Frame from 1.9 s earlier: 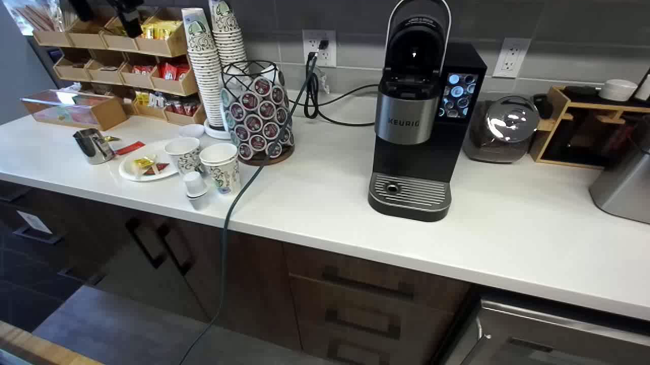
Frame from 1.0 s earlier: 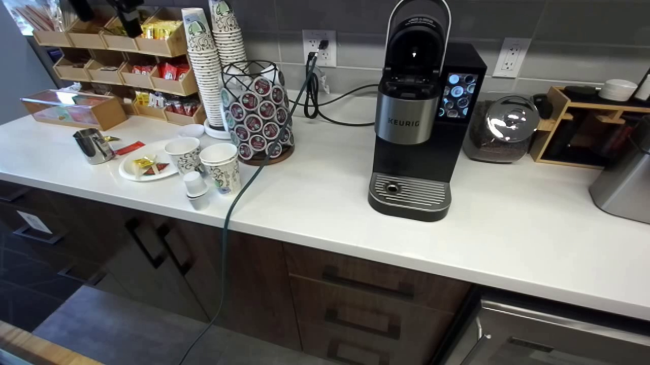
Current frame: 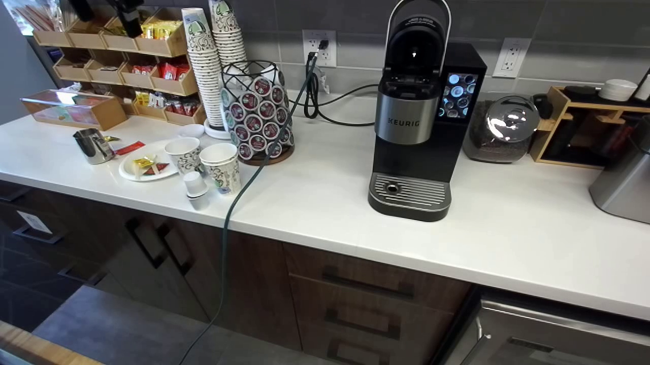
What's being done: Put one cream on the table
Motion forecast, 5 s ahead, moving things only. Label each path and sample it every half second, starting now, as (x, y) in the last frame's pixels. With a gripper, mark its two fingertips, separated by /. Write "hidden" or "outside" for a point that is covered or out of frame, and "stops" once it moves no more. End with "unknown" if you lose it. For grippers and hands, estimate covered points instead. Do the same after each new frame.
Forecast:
gripper: (136, 36)/(91, 22) (136, 36)/(91, 22) (136, 36)/(91, 22) (137, 33)/(96, 18) (157, 54)/(134, 39) (174, 79)/(149, 62) (171, 68)/(154, 54) (168, 69)/(159, 60) (183, 74)/(185, 65) (192, 76)/(194, 67) (201, 80)/(203, 73)

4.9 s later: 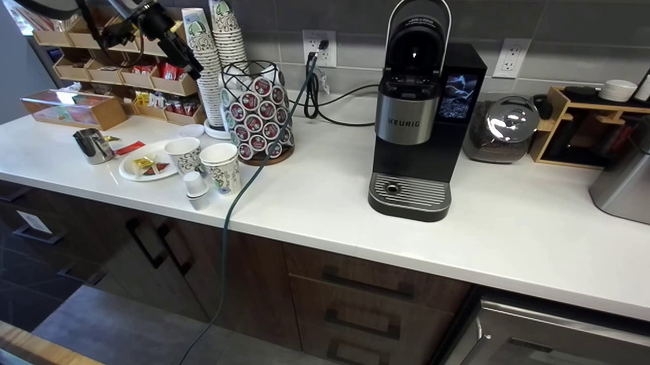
small white creamer pod: (227, 96) (227, 96) (227, 96) (227, 96) (227, 95) (227, 91) (218, 81) (195, 73) (193, 104) (209, 136) (227, 145)
gripper: (200, 78)/(202, 71) (202, 80)/(205, 74) (212, 85)/(214, 78) (218, 84)/(218, 76) (222, 87)/(222, 79) (222, 86)/(221, 81) (214, 83)/(214, 78) (187, 71)/(186, 65) (184, 112)/(185, 101) (192, 136)/(197, 122) (223, 154)/(234, 139)

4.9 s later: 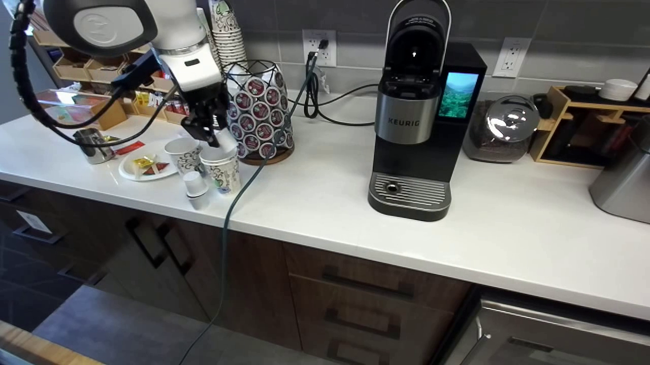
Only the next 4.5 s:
small white creamer pod: (224, 141) (244, 169) (263, 187) (280, 190) (297, 194) (303, 176) (307, 174) (310, 181) stops
gripper: (216, 148)/(226, 133) (245, 195)/(260, 179) (247, 190)/(264, 177) (270, 199)/(289, 191) (286, 191)/(306, 186) (295, 166)/(314, 163) (298, 171)/(316, 169) (299, 176)/(319, 171) (295, 178)/(328, 171) (269, 162)/(307, 143)

